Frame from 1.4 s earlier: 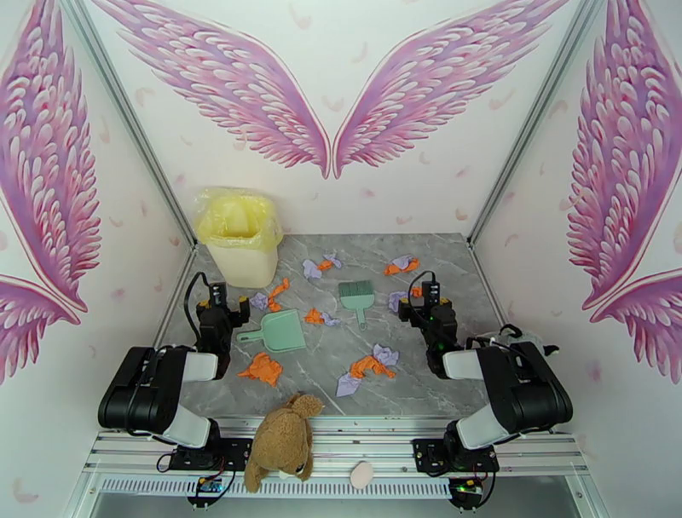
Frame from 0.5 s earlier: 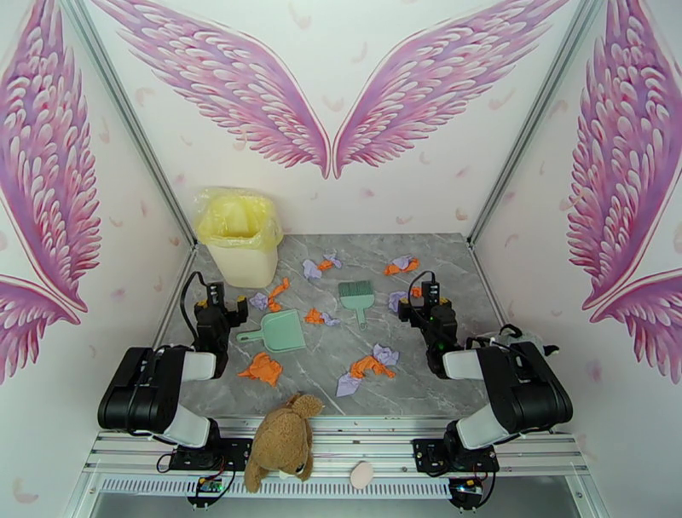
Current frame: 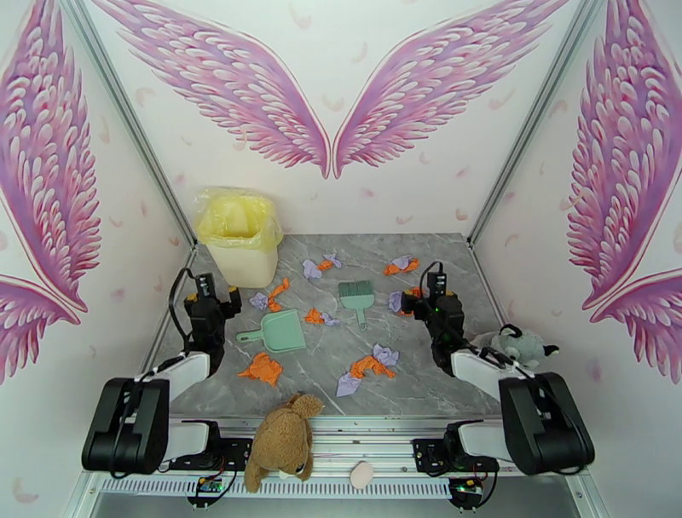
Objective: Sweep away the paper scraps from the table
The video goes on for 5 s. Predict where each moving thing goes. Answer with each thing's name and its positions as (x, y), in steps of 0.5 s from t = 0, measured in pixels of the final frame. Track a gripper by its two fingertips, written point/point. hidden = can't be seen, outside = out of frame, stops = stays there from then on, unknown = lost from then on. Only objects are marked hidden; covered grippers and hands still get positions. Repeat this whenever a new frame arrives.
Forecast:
green hand brush: (357, 297) (357, 297) (357, 297) (357, 298) (356, 298) (356, 298) (361, 285) (366, 269) (367, 264) (367, 264) (357, 259)
left gripper: (191, 295)/(233, 288) (211, 299)/(253, 294) (232, 303)/(274, 299) (247, 305)/(287, 303) (254, 305)/(292, 303) (261, 306)/(296, 304) (294, 293)/(317, 296) (334, 277)/(342, 285) (362, 261)/(362, 273) (365, 263)/(365, 270) (355, 260)/(355, 265)
right gripper: (406, 292)/(451, 291) (386, 300)/(423, 299) (366, 308)/(396, 307) (354, 314)/(377, 312) (356, 315)/(371, 314) (358, 316)/(365, 316) (364, 305)/(369, 305) (371, 291)/(376, 290) stops

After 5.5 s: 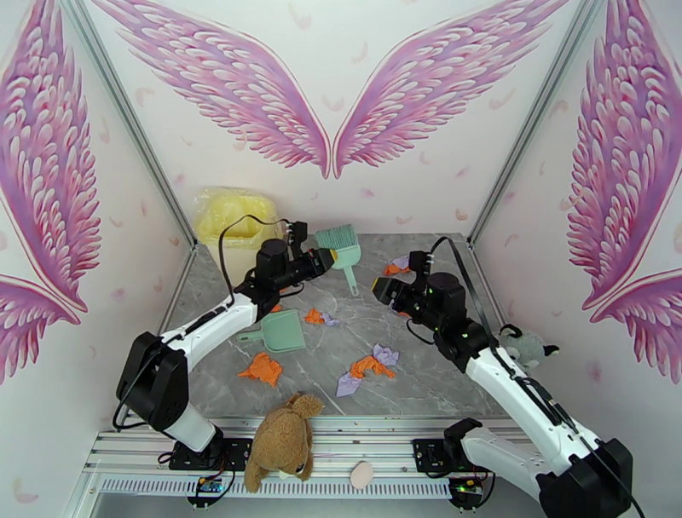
green hand brush: (340, 252) (342, 248) (345, 244) (347, 241) (352, 244) (366, 254) (380, 269) (375, 272) (368, 277) stops
left gripper: (337, 254)/(337, 258) (339, 252)/(339, 256) (340, 251)/(341, 255) (342, 249)/(343, 254) (340, 261)/(342, 268) (317, 275)/(320, 285) (272, 294)/(276, 308) (241, 317)/(252, 328) (245, 328)/(255, 344) stops
right gripper: (373, 284)/(375, 293) (369, 277)/(370, 285) (364, 271)/(364, 277) (360, 265)/(359, 270) (365, 263)/(364, 268) (379, 269)/(377, 273) (393, 279)/(391, 283) (389, 280)/(387, 285) (383, 284)/(380, 288) stops

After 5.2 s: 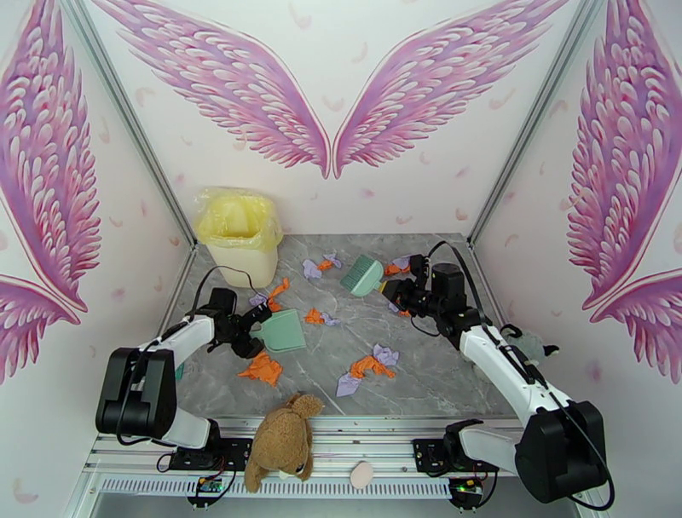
green hand brush: (364, 277) (363, 278) (363, 280) (363, 282) (361, 282) (295, 298) (261, 316) (278, 319) (316, 313) (314, 310) (284, 307)
green dustpan: (279, 331) (279, 331) (278, 326) (278, 320) (269, 287) (261, 281) stops
orange paper scrap: (273, 306) (273, 306) (272, 304) hidden hidden hidden (273, 306) (282, 300) (300, 291) hidden hidden
purple paper scrap: (329, 320) (329, 320) (329, 320) (329, 320) (329, 320) (329, 320) (329, 320) (329, 320) (341, 320) (348, 321) (348, 321)
left gripper: (252, 331)/(257, 344) (254, 335)/(255, 339) (254, 333)/(256, 337) (252, 329)/(254, 334) (245, 309)/(248, 312) stops
right gripper: (379, 285)/(377, 289) (378, 286)/(376, 290) (378, 288)/(376, 292) (378, 289)/(376, 293) (376, 286)/(375, 290) (311, 294)/(311, 298) (278, 309)/(278, 313) (293, 312)/(293, 316) (331, 308)/(331, 312) (329, 305)/(329, 309) (299, 303)/(299, 307)

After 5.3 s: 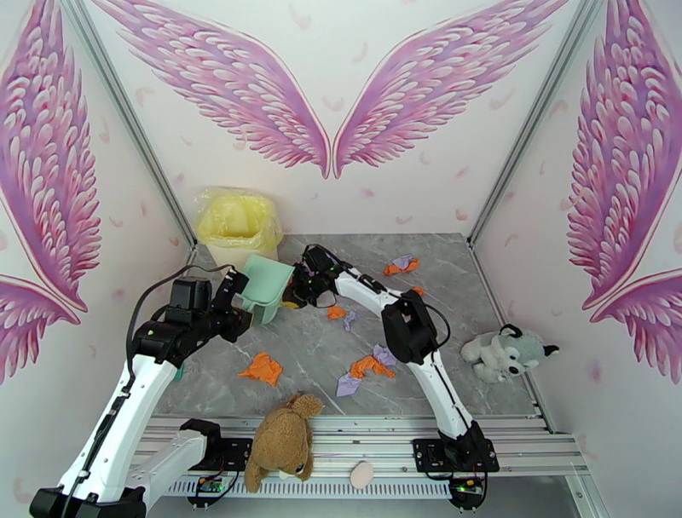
green hand brush: (266, 306) (303, 307) (341, 304) (273, 325) (287, 337) (301, 349) (317, 360) (333, 369) (349, 378) (351, 369) (352, 321)
large orange paper scrap: (262, 369) (262, 369) (262, 369) (262, 369) (278, 358) (293, 347) (309, 338) (324, 335) (339, 331) (344, 327) (352, 301)
orange paper scrap: (336, 312) (336, 312) (352, 314) (351, 313) hidden hidden hidden hidden (350, 313) (349, 313) (340, 303)
orange paper scrap: (362, 367) (362, 367) (362, 367) (362, 367) (362, 367) (362, 367) (362, 367) (362, 367) (362, 367) hidden (372, 312)
purple paper scrap: hidden hidden hidden (344, 297) (344, 297) (344, 297) (344, 297) (344, 297) (344, 297) (344, 297) (343, 284)
purple paper scrap: (347, 385) (347, 385) (347, 385) (347, 385) (347, 385) (347, 385) (347, 385) (346, 385) (346, 385) (341, 372) hidden
right gripper: (281, 302)/(281, 306) (318, 303)/(318, 307) (355, 301)/(355, 305) (291, 316)/(292, 320) (303, 326)/(305, 330) (315, 336)/(317, 340) (329, 345)/(331, 350) (344, 354)/(347, 358) (359, 362)/(362, 367) (361, 354)/(364, 357) (358, 311)/(361, 315)

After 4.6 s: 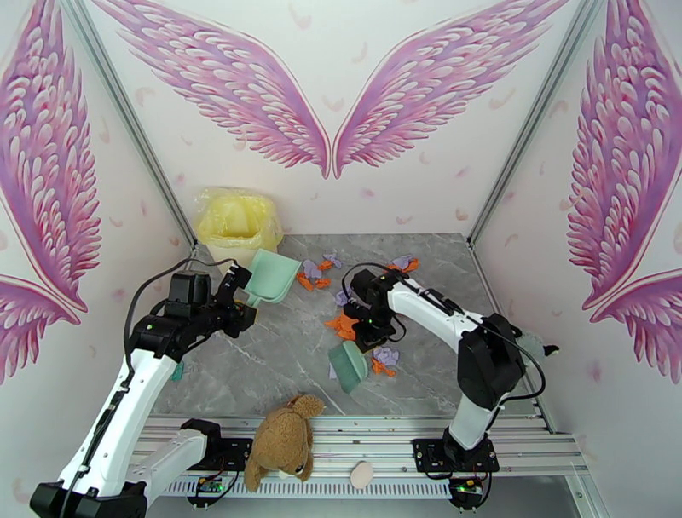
green hand brush: (350, 365) (353, 310) (370, 350) (388, 363) (386, 336) (388, 309) (356, 286) (310, 264) (329, 279) (344, 275) (343, 249)
green dustpan: (271, 278) (270, 277) (271, 278) (276, 276) (277, 277) (280, 287) (280, 290) (278, 290) (280, 289) stops
large orange paper scrap: (343, 326) (355, 294) (355, 294) (355, 294) (354, 289) (353, 282) (353, 282) (353, 282) (356, 283) (368, 281) (374, 280)
orange paper scrap: (305, 281) (305, 281) (305, 281) (305, 281) (305, 281) (305, 281) hidden (307, 282) (332, 293) (337, 293) (335, 281)
orange paper scrap: (322, 284) (322, 284) (322, 284) (322, 284) (322, 284) (322, 284) (322, 284) (322, 284) (340, 290) (342, 274) (343, 268)
orange paper scrap: (348, 313) (338, 301) (339, 302) (339, 302) (339, 301) (339, 301) (339, 301) (339, 301) (341, 303) (353, 312) (359, 317)
orange paper scrap: hidden (372, 312) (372, 312) (372, 312) (373, 301) (373, 290) (373, 290) (373, 290) (378, 292) (386, 294) (389, 294)
orange paper scrap: (382, 369) (382, 369) (382, 369) (375, 363) (368, 330) (363, 319) (363, 319) (363, 319) (363, 320) (372, 325) (377, 328)
purple paper scrap: (344, 297) (342, 280) (342, 280) (342, 280) (338, 278) (332, 275) (332, 275) (332, 276) hidden (354, 292) (354, 292)
purple paper scrap: hidden hidden (371, 300) (371, 300) (369, 291) (368, 281) (368, 281) (368, 281) hidden hidden (387, 280)
purple paper scrap: (311, 270) (311, 270) (311, 270) (311, 270) (311, 270) (311, 270) (314, 272) (317, 274) hidden (362, 287) (362, 287)
purple paper scrap: (340, 368) hidden (356, 313) (356, 313) (358, 307) (360, 297) (360, 297) (360, 297) (366, 300) (375, 302) (378, 303)
purple paper scrap: (385, 355) (385, 355) (385, 355) (381, 349) (375, 320) (371, 310) (371, 310) (371, 310) (373, 313) (380, 317) (383, 319)
left gripper: (249, 303)/(253, 306) (248, 303)/(252, 306) (249, 303)/(253, 306) (256, 301)/(259, 304) (256, 301)/(259, 304) (258, 309)/(261, 312) (259, 311)/(262, 314) (257, 311)/(260, 314) (260, 310)/(263, 313) stops
right gripper: (359, 350)/(362, 353) (358, 302)/(360, 306) (382, 343)/(383, 347) (397, 357)/(399, 362) (395, 331)/(396, 335) (397, 307)/(397, 311) (365, 285)/(364, 289) (319, 263)/(317, 268) (339, 277)/(337, 281) (356, 275)/(354, 280) (354, 251)/(351, 255)

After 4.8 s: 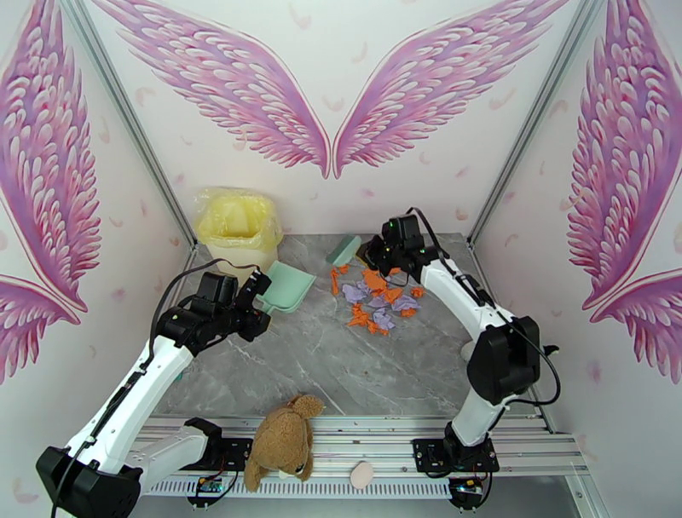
green hand brush: (346, 252) (337, 246) (344, 265) (359, 284) (382, 234) (397, 242) (410, 248) (408, 255) (405, 258) (398, 251) (394, 260)
green dustpan: (283, 289) (283, 288) (285, 290) (289, 293) (302, 304) (311, 319) (322, 329) (325, 329) (329, 330) stops
large orange paper scrap: (374, 280) (374, 280) (377, 282) (389, 300) stops
orange paper scrap: (335, 281) (337, 279) (336, 285) (347, 309) stops
orange paper scrap: (343, 269) (342, 268) (345, 278) (362, 297) stops
orange paper scrap: (359, 317) (359, 317) (359, 317) (358, 334) stops
orange paper scrap: (407, 312) (407, 312) (407, 312) (421, 323) (421, 323) (421, 323) (421, 323) (421, 323) (421, 323) (421, 323) hidden
orange paper scrap: (389, 294) (389, 294) (389, 294) (406, 305) stops
purple paper scrap: (354, 292) (354, 292) (354, 293) (358, 310) stops
purple paper scrap: hidden (344, 258) hidden (376, 302) stops
purple paper scrap: (404, 304) (404, 304) (404, 304) (421, 310) stops
purple paper scrap: (378, 303) (378, 303) (378, 303) (393, 316) stops
purple paper scrap: (383, 319) (383, 319) (383, 319) (390, 330) stops
left gripper: (263, 309)/(266, 312) (263, 309)/(266, 312) (264, 310)/(267, 313) (269, 312)/(272, 316) (281, 319)/(285, 322) (291, 326)/(294, 330) (303, 329)/(305, 334) (306, 329)/(308, 333) (309, 328)/(312, 333) stops
right gripper: (359, 254)/(357, 258) (345, 246)/(343, 250) (355, 263)/(353, 268) (372, 282)/(370, 287) (393, 238)/(392, 242) (400, 239)/(402, 243) (406, 242)/(409, 244) (402, 248)/(406, 251) (398, 251)/(402, 253) (392, 244)/(396, 246) (389, 253)/(392, 255)

